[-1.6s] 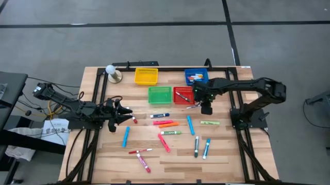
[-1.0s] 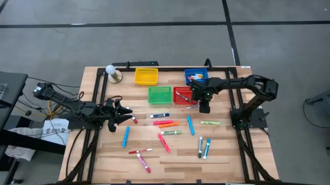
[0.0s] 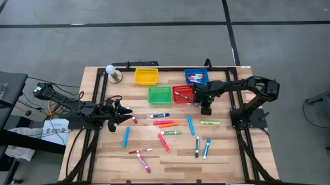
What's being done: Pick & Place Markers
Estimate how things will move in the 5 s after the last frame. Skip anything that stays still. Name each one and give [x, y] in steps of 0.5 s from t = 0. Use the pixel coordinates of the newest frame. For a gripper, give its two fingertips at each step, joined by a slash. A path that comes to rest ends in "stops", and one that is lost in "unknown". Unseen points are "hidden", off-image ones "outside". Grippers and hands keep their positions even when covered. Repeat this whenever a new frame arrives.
thin white marker with dark cap: [196, 104] [192, 99] [187, 93] [185, 92] [185, 96] stops
robot's left gripper: [133, 112]/[132, 116] [133, 111]/[132, 116] [133, 111]/[132, 116] [133, 111]/[132, 116] [133, 111]/[132, 116] [133, 111]/[132, 115] [133, 111]/[132, 115] [133, 114]/[131, 118] [142, 135]/[140, 140] [137, 148]/[137, 152] [138, 147]/[139, 151]
robot's right gripper: [203, 107]/[203, 106] [202, 111]/[202, 110] [190, 94]/[190, 94] [192, 98]/[192, 97] [192, 100]/[192, 99] [191, 100]/[191, 98] [184, 93]/[185, 90] [194, 98]/[194, 95] [203, 104]/[204, 102] [205, 103]/[206, 100] [205, 104]/[207, 102]

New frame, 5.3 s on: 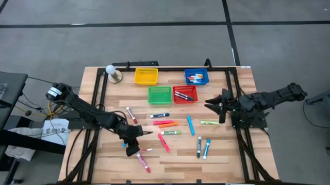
thin white marker with red cap: [140, 151] [140, 151] [140, 151] [140, 151] [140, 151] [140, 151] [140, 151] [141, 150] [146, 140] [156, 120] [163, 110]
robot's left gripper: [139, 146]/[139, 150] [139, 145]/[140, 149] [138, 148]/[139, 152] [142, 147]/[143, 151] [143, 147]/[144, 151] [143, 149]/[144, 154] [143, 148]/[144, 153] [144, 148]/[144, 149] [148, 140]/[148, 141] [158, 119]/[159, 120] [171, 97]/[172, 98]
robot's right gripper: [205, 105]/[205, 102] [208, 100]/[208, 98] [207, 101]/[207, 99] [207, 102]/[207, 99] [207, 102]/[207, 99] [207, 102]/[207, 99] [207, 102]/[207, 99] [207, 102]/[207, 99] [207, 101]/[207, 98] [210, 93]/[210, 91] [201, 98]/[201, 96]

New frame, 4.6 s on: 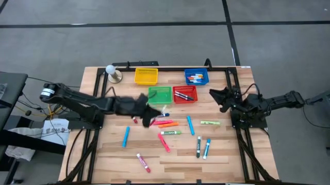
thin white marker with red cap: [158, 116] [165, 109] [171, 102] [177, 97] [177, 96] [178, 94] [179, 92] [183, 92] [185, 93] stops
robot's left gripper: [162, 112]/[162, 113] [174, 97]/[174, 97] [179, 93]/[179, 94] [179, 93]/[179, 93] [179, 92]/[179, 92] [178, 91]/[179, 93] [162, 74]/[164, 81] [150, 85]/[153, 90] [147, 94]/[149, 99] stops
robot's right gripper: [209, 92]/[209, 90] [198, 100]/[197, 98] [182, 102]/[181, 97] [174, 100]/[174, 95] [174, 98]/[174, 95] [174, 96]/[174, 96] [177, 93]/[177, 92] [185, 82]/[185, 81] [185, 92]/[185, 91] [185, 96]/[185, 96] [185, 97]/[185, 95]

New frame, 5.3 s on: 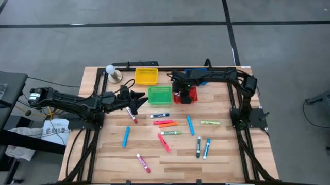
yellow-green highlighter: [210, 123] [210, 123] [210, 123] [210, 123] [210, 123] [210, 123] [210, 123] [210, 122] [206, 119] [190, 110] [175, 101]
robot's left gripper: [146, 93]/[149, 98] [148, 101]/[149, 107] [148, 107]/[148, 113] [148, 107]/[148, 114] [148, 107]/[148, 114] [148, 108]/[148, 114] [148, 108]/[148, 114] [148, 107]/[148, 114] [148, 107]/[148, 113] [148, 107]/[148, 113] [148, 102]/[148, 108]
robot's right gripper: [182, 95]/[182, 92] [181, 91]/[180, 86] [206, 100]/[206, 96] [216, 117]/[216, 113] [211, 119]/[212, 115] [216, 123]/[217, 116] [216, 125]/[216, 118] [216, 126]/[217, 119] [216, 125]/[217, 122] [208, 120]/[209, 119] [179, 110]/[179, 109]

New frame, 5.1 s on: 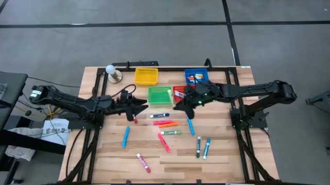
yellow-green highlighter: [172, 99] [156, 103] [148, 103] [147, 102] [147, 100] [146, 85] [145, 73] hidden hidden hidden hidden
robot's left gripper: [148, 101]/[148, 106] [150, 98]/[150, 103] [152, 97]/[152, 101] [152, 98]/[152, 100] [151, 95]/[151, 97] [150, 82]/[151, 83] [150, 67]/[151, 69] [150, 68]/[150, 70] [149, 69]/[149, 71] [150, 71]/[150, 73] [150, 73]/[150, 75]
robot's right gripper: [175, 108]/[175, 108] [158, 111]/[158, 110] [151, 114]/[151, 113] [151, 111]/[151, 110] [155, 111]/[155, 109] [166, 103]/[165, 100] [175, 96]/[174, 94] stops

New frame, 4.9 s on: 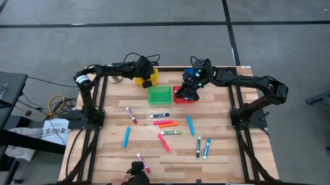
blue highlighter: [126, 137] [126, 137] [126, 137] [126, 137] [126, 137] [126, 137] [125, 137] [126, 137] [129, 131] [137, 107] [138, 79]
robot's left gripper: [150, 73]/[150, 75] [150, 73]/[151, 76] [148, 65]/[150, 69] [143, 98]/[145, 100] [131, 125]/[134, 126] [125, 133]/[129, 133] [124, 137]/[128, 138] [125, 138]/[127, 138] [129, 133]/[131, 133] [138, 103]/[140, 103] [139, 72]/[141, 73]

